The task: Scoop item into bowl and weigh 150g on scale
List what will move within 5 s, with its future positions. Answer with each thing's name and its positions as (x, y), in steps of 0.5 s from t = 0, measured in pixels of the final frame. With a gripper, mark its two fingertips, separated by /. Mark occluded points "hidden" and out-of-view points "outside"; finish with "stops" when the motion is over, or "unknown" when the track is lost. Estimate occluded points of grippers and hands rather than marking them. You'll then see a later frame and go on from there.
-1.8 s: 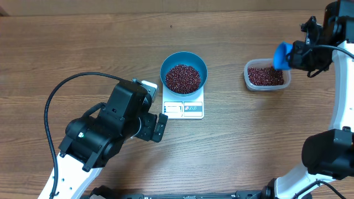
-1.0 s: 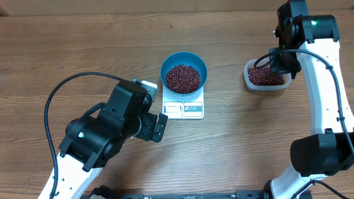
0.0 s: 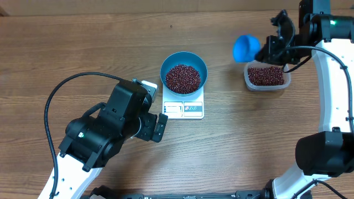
blue plastic scoop: (251, 50) (294, 47) (280, 65) (266, 82) (252, 100) (250, 121) (248, 126) (247, 131) stops
robot's right gripper: (255, 58)/(255, 58) (297, 57)/(298, 57) (288, 66)/(288, 66) (259, 74)/(259, 74) (254, 113)/(254, 113) (249, 119)/(253, 128) (244, 113)/(256, 137) (252, 123)/(265, 149) (268, 93)/(283, 119) (268, 80)/(287, 101) (254, 89)/(284, 89)

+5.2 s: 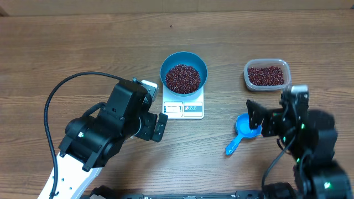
robot's left gripper: (134, 109)/(164, 120) (134, 109)/(164, 120) (134, 109)/(164, 120) (134, 109)/(164, 120) (134, 109)/(164, 120) (134, 109)/(164, 120) (134, 109)/(164, 120) (137, 96)/(168, 106) (123, 109)/(152, 114) (112, 120)/(139, 123) (112, 117)/(139, 119)
robot's right gripper: (249, 103)/(280, 100) (247, 115)/(278, 109) (245, 116)/(276, 108) (240, 115)/(269, 107) stops

